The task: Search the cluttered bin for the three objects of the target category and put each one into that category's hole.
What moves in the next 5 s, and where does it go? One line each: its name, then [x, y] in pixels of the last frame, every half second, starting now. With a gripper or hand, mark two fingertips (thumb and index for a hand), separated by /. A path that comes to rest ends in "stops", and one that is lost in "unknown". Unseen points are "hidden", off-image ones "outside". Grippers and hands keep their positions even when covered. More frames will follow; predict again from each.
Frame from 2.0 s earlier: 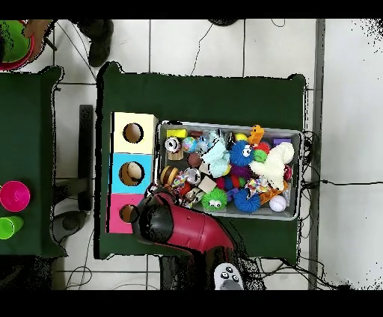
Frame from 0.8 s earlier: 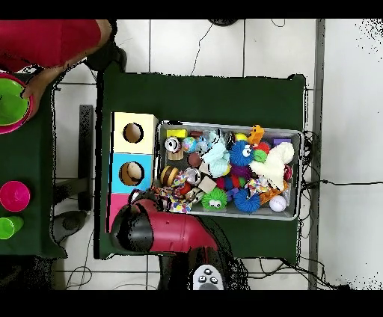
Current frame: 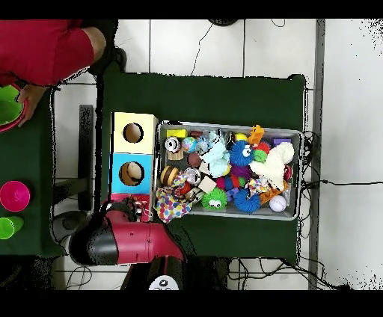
small tiger plush: [137, 208] [128, 210] [127, 212] stops
stack of colourful bowls: [2, 106] [2, 106] [2, 103] [1, 100] [1, 99] [1, 99] [1, 99] [1, 99] [3, 102] [17, 85] [41, 38]
human hand on the right: [19, 102]/[19, 126] [20, 101]/[20, 126] [19, 99]/[18, 124] [17, 97]/[17, 123] [17, 96]/[16, 123] [17, 96]/[16, 123] [17, 96]/[15, 123] [17, 96]/[15, 122] [19, 95]/[22, 120] [37, 76]/[39, 98] [60, 29]/[72, 43]
gripper: [130, 201]/[130, 201] [124, 202]/[124, 202] [124, 203]/[124, 203] [127, 203]/[127, 203] [127, 204]/[127, 204] [128, 207]/[128, 207] [125, 211]/[130, 212] [120, 207]/[132, 210] [117, 208]/[129, 211] [107, 217]/[120, 220] [111, 216]/[123, 219]

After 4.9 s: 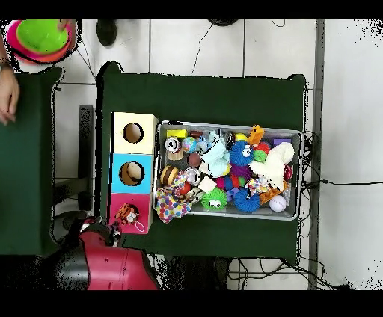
stack of colourful bowls: [41, 38] hidden hidden hidden hidden hidden hidden hidden [1, 80] [2, 99] hidden
blue bowl: hidden hidden hidden hidden hidden hidden hidden hidden [3, 93] [4, 118] [4, 118]
human hand on the right: [60, 29]/[72, 43] outside outside outside outside outside outside outside [1, 62]/[13, 81] [2, 83]/[14, 100] outside
gripper: [107, 218]/[120, 221] [121, 217]/[121, 217] [124, 220]/[124, 220] [129, 220]/[129, 220] [135, 214]/[135, 214] [137, 213]/[137, 213] [137, 213]/[137, 213] [137, 216]/[137, 216] stops

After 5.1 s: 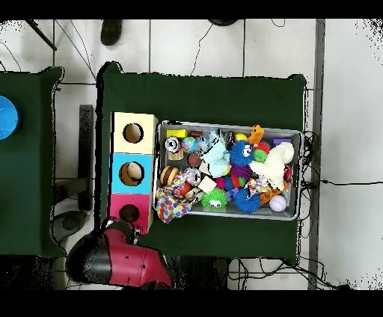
polka-dot cloth: [173, 200] [173, 200] [173, 200] [173, 200] [174, 200] [175, 198] [175, 196] [174, 195] [174, 195] [175, 194] [179, 190]
gripper: [132, 214]/[132, 214] [132, 210]/[132, 210] [135, 207]/[135, 207] [147, 203]/[147, 203] [162, 207]/[162, 207] [182, 210]/[182, 210] [176, 205]/[187, 209] [174, 205]/[184, 209] [173, 202]/[183, 206] [178, 202]/[188, 206] [189, 197]/[200, 200]

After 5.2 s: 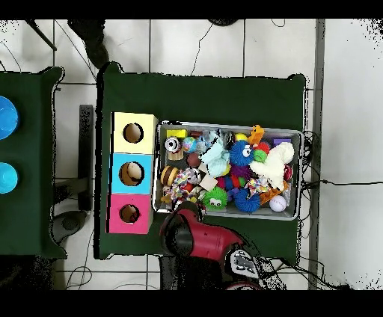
polka-dot cloth: [181, 188] [181, 187] [181, 187] [182, 186] [183, 185] [185, 184] [187, 181] stops
small monkey plush: [168, 197] [168, 197] [168, 197] hidden hidden hidden [171, 190] stops
brown toy football: [193, 160] [191, 158] [190, 159] [188, 160] [185, 161] [185, 161] [184, 159] stops
red ball: [187, 187] [186, 184] [186, 184] hidden hidden hidden hidden [198, 184] stops
blue bowl: [4, 118] [4, 118] [4, 118] [4, 118] [4, 118] [5, 134] [7, 153] [8, 167] [7, 173] [7, 176] [7, 176]
light blue cup: [5, 178] [5, 178] [5, 178] [5, 178] [5, 178] [5, 181] [6, 193] [7, 216] [7, 228] stops
gripper: [189, 199]/[199, 202] [189, 194]/[199, 197] [188, 194]/[199, 195] [179, 200]/[190, 202] [170, 202]/[181, 204] [175, 200]/[185, 202] [184, 195]/[195, 196] [189, 191]/[199, 192] [189, 190]/[199, 192] stops

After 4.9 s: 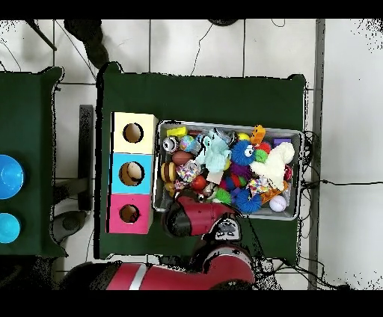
polka-dot cloth: [187, 178] [185, 179] [185, 179] [186, 179] [185, 182] [185, 184] [185, 185] [185, 187] [186, 189] [186, 191] [185, 192]
gripper: [190, 189]/[200, 190] [193, 183]/[204, 184] [196, 182]/[207, 184] [191, 188]/[201, 190] [177, 201]/[188, 203] [171, 199]/[182, 200] [168, 197]/[179, 199] [161, 197]/[172, 198] [164, 191]/[175, 192] [168, 190]/[179, 191] [169, 195]/[180, 197]

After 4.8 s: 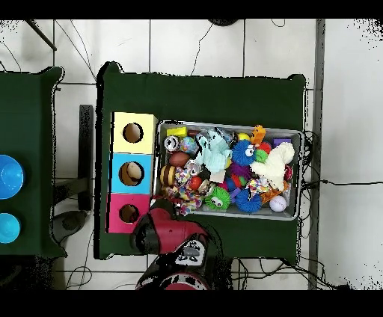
polka-dot cloth: [184, 193] [186, 192] [186, 191] [186, 191] [186, 190] [185, 190] [186, 187] [188, 183] [189, 179] [191, 178] [197, 177]
gripper: [169, 192]/[180, 194] [169, 195]/[179, 197] [168, 194]/[179, 197] [168, 194]/[178, 197] [170, 195]/[171, 195] [171, 195]/[171, 195] [171, 195]/[172, 195] [176, 191]/[176, 191] [180, 191]/[180, 191] [187, 192]/[187, 192] [199, 192]/[199, 192]

